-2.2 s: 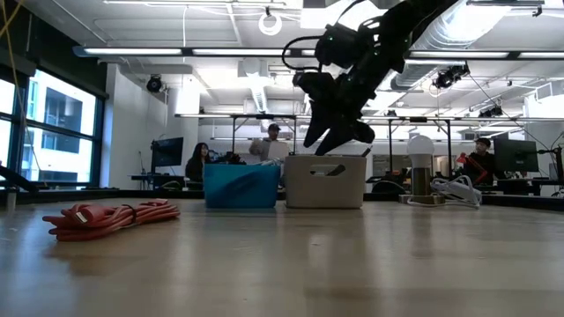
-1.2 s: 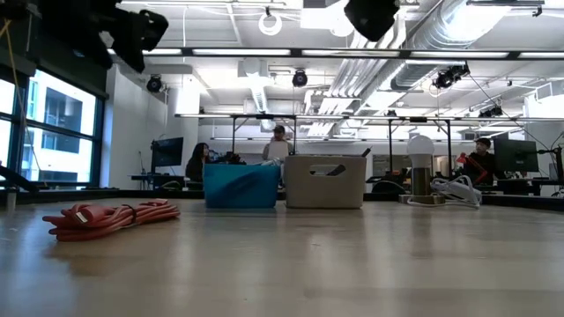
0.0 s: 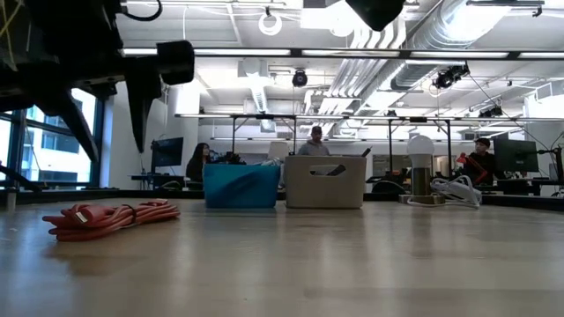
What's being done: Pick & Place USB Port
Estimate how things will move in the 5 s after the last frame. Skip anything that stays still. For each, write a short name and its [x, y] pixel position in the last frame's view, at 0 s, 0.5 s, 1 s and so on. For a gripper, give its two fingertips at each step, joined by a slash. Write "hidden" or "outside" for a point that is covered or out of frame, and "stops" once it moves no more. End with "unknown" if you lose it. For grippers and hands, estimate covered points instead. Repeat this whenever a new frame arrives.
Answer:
red coiled USB cable: [109, 219] [109, 219] [109, 219] [109, 219] [100, 219] [150, 161] [192, 64] [229, 4] [248, 2] [267, 3] [281, 7]
robot's left gripper: [137, 149]/[96, 159] [135, 153]/[90, 165] [142, 172]/[97, 186] [145, 189]/[101, 202] [123, 227]/[111, 230] [163, 182]/[159, 184] [199, 57]/[196, 58] outside outside outside outside
robot's right gripper: outside outside outside outside outside outside outside/[372, 13] outside outside outside outside

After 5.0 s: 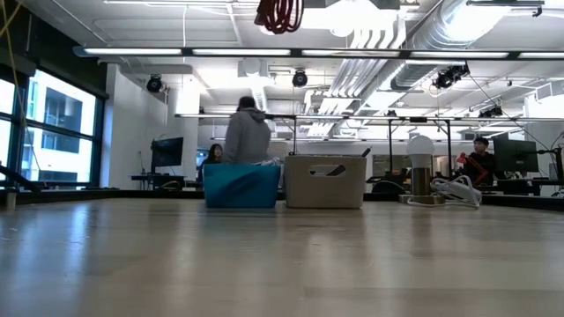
red coiled USB cable: [281, 7] [297, 10] [334, 12] [349, 38] [330, 110] [333, 137] [335, 173] stops
robot's left gripper: outside outside outside [237, 8]/[228, 9] [226, 28]/[216, 30] [222, 33]/[212, 34] [218, 36]/[207, 37] [210, 32]/[200, 33] [176, 16]/[167, 15] [129, 55]/[117, 52] outside
robot's right gripper: outside outside outside outside [308, 84]/[309, 84] [310, 120]/[311, 120] [313, 127]/[319, 133] [302, 108]/[307, 121] [314, 8]/[301, 35] outside outside

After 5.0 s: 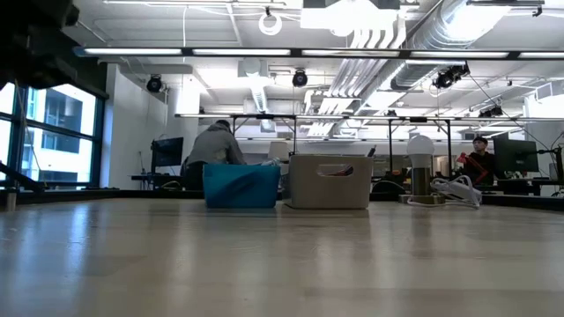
white coiled USB cable: hidden hidden hidden hidden hidden hidden hidden hidden [35, 79] [159, 41] [186, 32]
robot's left gripper: outside outside outside outside outside outside outside outside [109, 106]/[107, 107] [177, 17]/[177, 17] [197, 6]/[197, 6]

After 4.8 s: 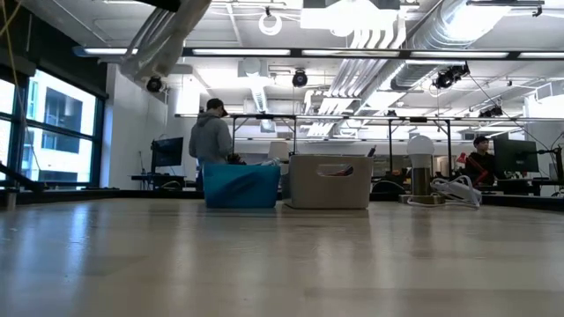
white coiled USB cable: [169, 32] [211, 32] [217, 79] [223, 106] [229, 132] [243, 149] [254, 156] stops
robot's left gripper: [182, 7]/[182, 8] [219, 21]/[219, 22] [223, 75]/[222, 75] [233, 112]/[233, 112] [234, 124]/[234, 124] [239, 131]/[237, 131] [241, 124]/[237, 123] [232, 43]/[222, 42] [222, 40]/[211, 39] [221, 32]/[205, 32] [221, 34]/[206, 34]
robot's right gripper: outside outside outside outside outside outside outside outside outside [430, 27]/[419, 39] [434, 42]/[420, 54]

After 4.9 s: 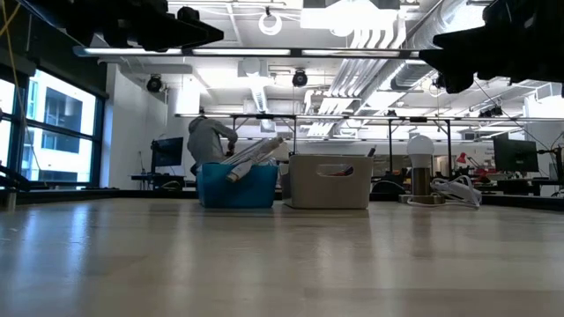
robot's left gripper: [221, 34]/[206, 34] [221, 34]/[206, 35] [221, 34]/[206, 35] [222, 57]/[207, 58] [209, 39]/[182, 43] [158, 8]/[119, 11] [122, 2]/[93, 5] [104, 5]/[72, 7] [108, 30]/[75, 36] [110, 45]/[78, 53] [111, 48]/[79, 56]
robot's right gripper: [432, 41]/[420, 54] [434, 60]/[420, 71] [436, 78]/[422, 89] [437, 78]/[423, 89] [438, 82]/[423, 93] stops

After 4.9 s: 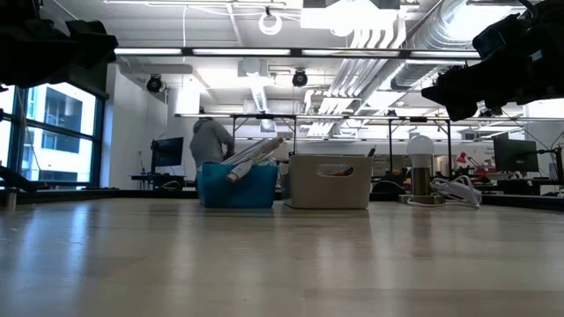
robot's right gripper: [438, 83]/[423, 94] [438, 83]/[423, 94] [438, 83]/[423, 94] [438, 83]/[423, 94] [438, 83]/[423, 94] [438, 83]/[423, 94] [438, 83]/[423, 94] [438, 83]/[423, 94] [434, 87]/[422, 99] [432, 87]/[423, 94] [427, 100]/[426, 100]

